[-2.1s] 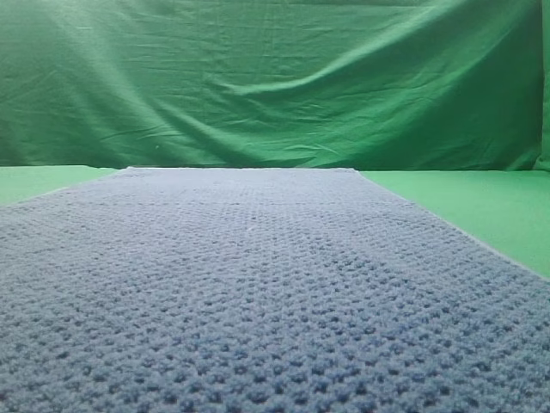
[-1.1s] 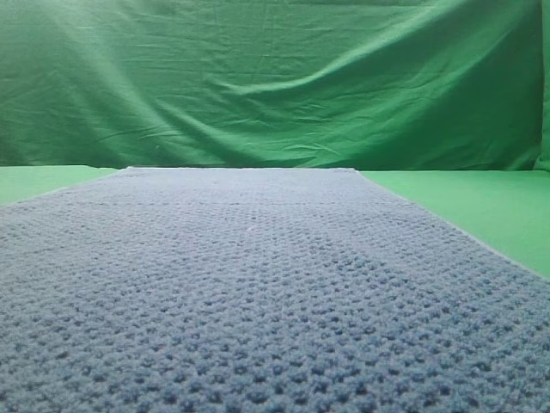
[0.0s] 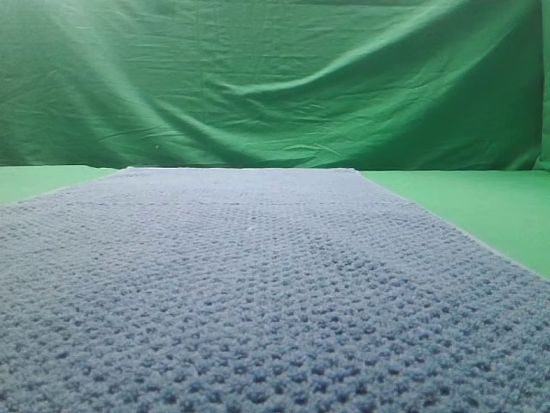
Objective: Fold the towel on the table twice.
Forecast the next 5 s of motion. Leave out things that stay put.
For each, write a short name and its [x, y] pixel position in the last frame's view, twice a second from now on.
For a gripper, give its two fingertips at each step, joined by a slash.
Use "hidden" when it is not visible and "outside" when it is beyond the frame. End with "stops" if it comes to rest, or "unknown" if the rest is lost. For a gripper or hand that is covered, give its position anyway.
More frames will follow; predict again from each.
blue textured towel: [270, 294] [270, 294] [270, 294] [270, 294] [270, 294] [270, 294] [270, 294] [270, 294] [270, 294] [271, 292] [265, 239]
left gripper: outside outside outside outside outside [0, 138]/[25, 139] [0, 168]/[47, 169] [0, 198]/[59, 200] [0, 201]/[58, 205] [17, 193]/[49, 199] [26, 187]/[41, 189]
right gripper: outside outside outside outside outside [366, 181]/[449, 178] [353, 180]/[442, 179] [350, 202]/[441, 202] [354, 209]/[428, 207] [374, 191]/[396, 186] [382, 161]/[395, 157]

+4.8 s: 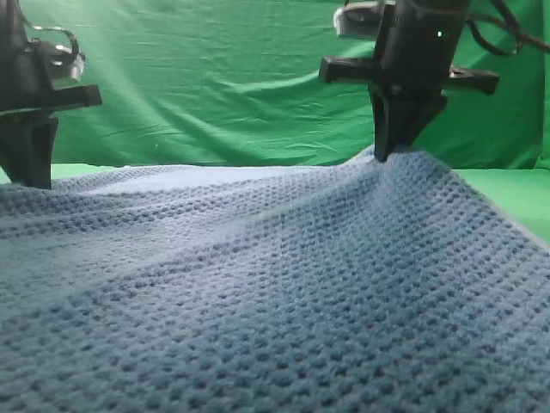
blue textured towel: [272, 288] [250, 138] [259, 111] [266, 93] [262, 93] [256, 97] [264, 103] [272, 110] [272, 126] [275, 155] [275, 170]
left gripper: [26, 187]/[41, 189] outside outside outside outside outside outside outside outside outside [41, 97]/[55, 94]
right gripper: [382, 161]/[395, 157] outside outside outside outside outside outside outside outside [516, 40]/[532, 43] [472, 75]/[487, 72]

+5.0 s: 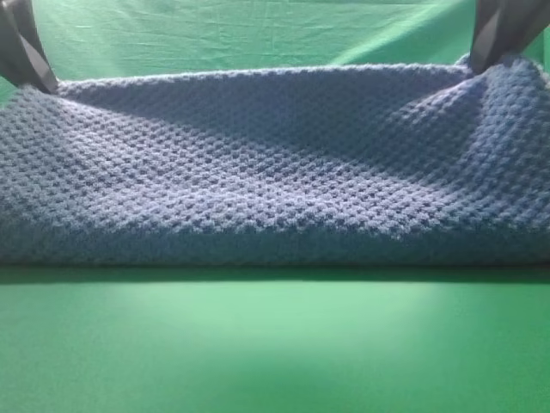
blue textured towel: [275, 169] [279, 189] [278, 197] [277, 210] stops
left gripper: [38, 94]/[52, 91] [71, 133]/[83, 132] [82, 150]/[93, 149] [64, 159]/[103, 153] [50, 111]/[121, 100] outside outside outside outside outside outside
right gripper: [475, 71]/[491, 69] [435, 116]/[448, 114] [418, 142]/[429, 140] [392, 138]/[440, 137] [407, 120]/[482, 114] outside outside outside outside outside outside

